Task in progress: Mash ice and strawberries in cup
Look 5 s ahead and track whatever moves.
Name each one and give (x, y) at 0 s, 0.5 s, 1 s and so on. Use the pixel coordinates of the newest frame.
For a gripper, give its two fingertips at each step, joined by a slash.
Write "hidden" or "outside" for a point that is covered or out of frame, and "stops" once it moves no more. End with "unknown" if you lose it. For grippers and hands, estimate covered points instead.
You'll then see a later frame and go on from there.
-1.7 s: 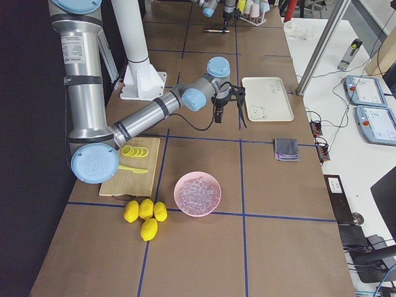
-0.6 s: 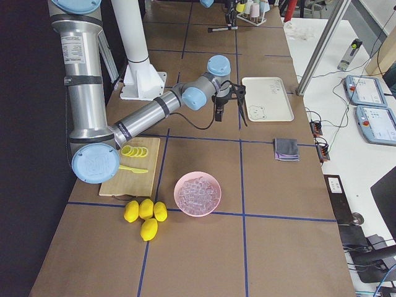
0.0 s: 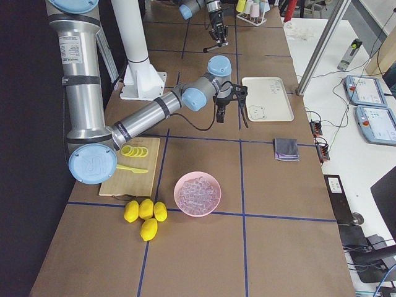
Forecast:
metal muddler with black tip: (215, 47) hidden hidden hidden hidden hidden hidden hidden hidden (226, 40) (221, 32)
robot's left gripper: (225, 45)/(221, 46) (225, 57)/(222, 59) (226, 58)/(223, 59) (225, 60)/(221, 62) (222, 61)/(219, 62) (219, 64)/(215, 65) (218, 64)/(214, 66) (221, 56)/(218, 57) (233, 46)/(230, 48) (234, 37)/(232, 39) (229, 28)/(229, 30)

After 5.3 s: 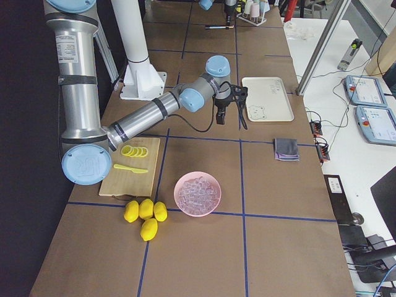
robot's left gripper: (227, 26)/(227, 29) (223, 26)/(223, 28) (223, 26)/(223, 29) (223, 26)/(223, 28) (223, 26)/(223, 28) (223, 24)/(223, 29) (229, 14)/(229, 20) outside/(231, 4) outside outside outside
robot's right gripper: (226, 107)/(222, 123) (226, 106)/(222, 123) (226, 106)/(222, 123) (226, 106)/(222, 122) (226, 106)/(222, 122) (226, 105)/(222, 122) (228, 109)/(225, 126) (226, 138)/(227, 156) (215, 182)/(219, 202) (215, 186)/(218, 207) (214, 187)/(217, 208)

